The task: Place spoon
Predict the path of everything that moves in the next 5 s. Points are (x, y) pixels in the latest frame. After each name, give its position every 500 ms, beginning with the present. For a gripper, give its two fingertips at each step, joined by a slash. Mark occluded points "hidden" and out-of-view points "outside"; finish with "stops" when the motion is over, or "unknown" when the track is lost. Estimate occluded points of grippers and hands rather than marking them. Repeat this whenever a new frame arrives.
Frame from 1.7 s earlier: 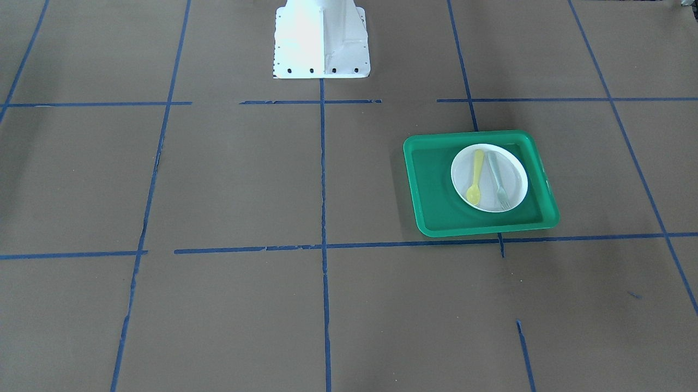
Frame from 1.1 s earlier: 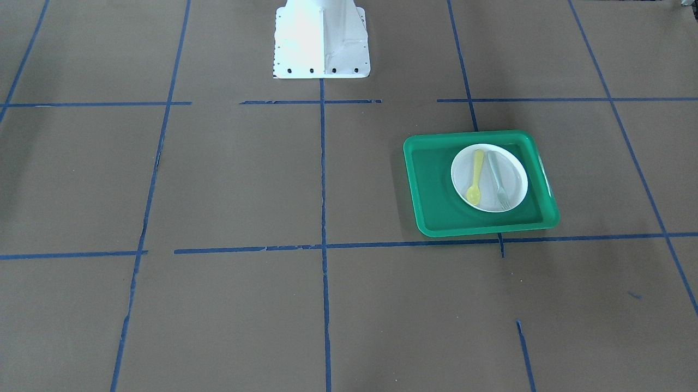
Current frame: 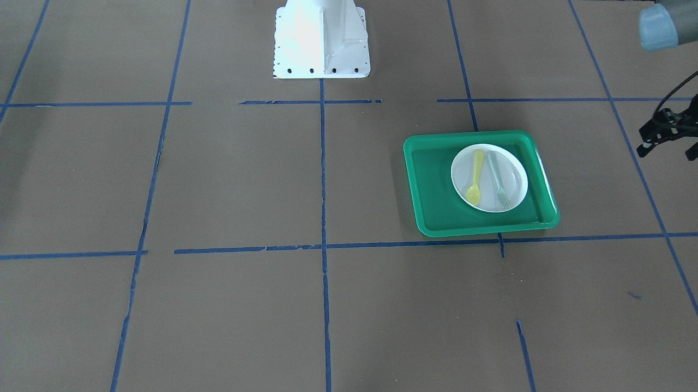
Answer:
yellow plastic spoon: (476, 180) (476, 180) (476, 180) (476, 180) (476, 180) (476, 180) (476, 180) (476, 180) (478, 175) (482, 166) (481, 160)
robot's left gripper: (682, 163)/(634, 160) (599, 177)/(554, 173) (523, 183)/(483, 182) (498, 187)/(466, 186) (495, 194)/(467, 193) (493, 194)/(465, 192) (488, 191)/(461, 189) (488, 188)/(463, 186) (479, 184)/(471, 184) (485, 171)/(478, 171) (484, 160)/(477, 159)

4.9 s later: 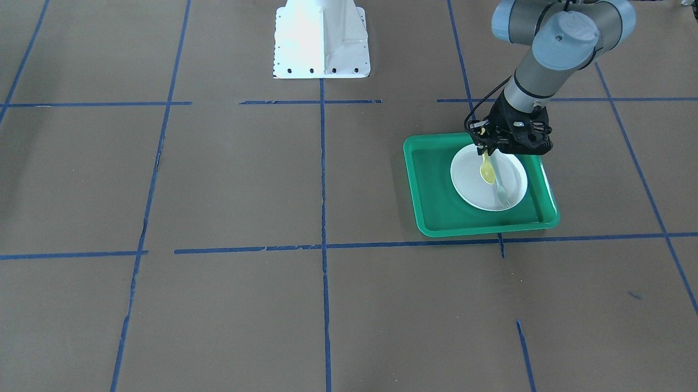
yellow plastic spoon: (485, 158) (464, 166) (443, 174) (433, 179) stops
robot's left gripper: (487, 159)/(480, 159) (457, 172)/(450, 172) (433, 180)/(427, 181) (433, 184)/(427, 185) (435, 185)/(428, 185) (434, 184)/(428, 185) (442, 181)/(418, 182) (458, 169)/(429, 170) (537, 175)/(490, 173) (672, 182)/(616, 176) outside

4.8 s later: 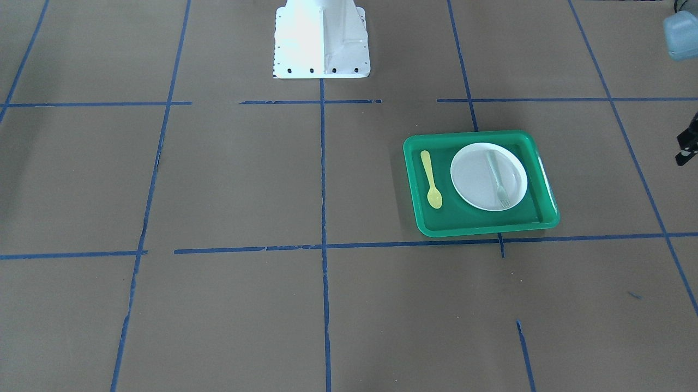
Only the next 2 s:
robot's left gripper: outside/(681, 167) outside stops

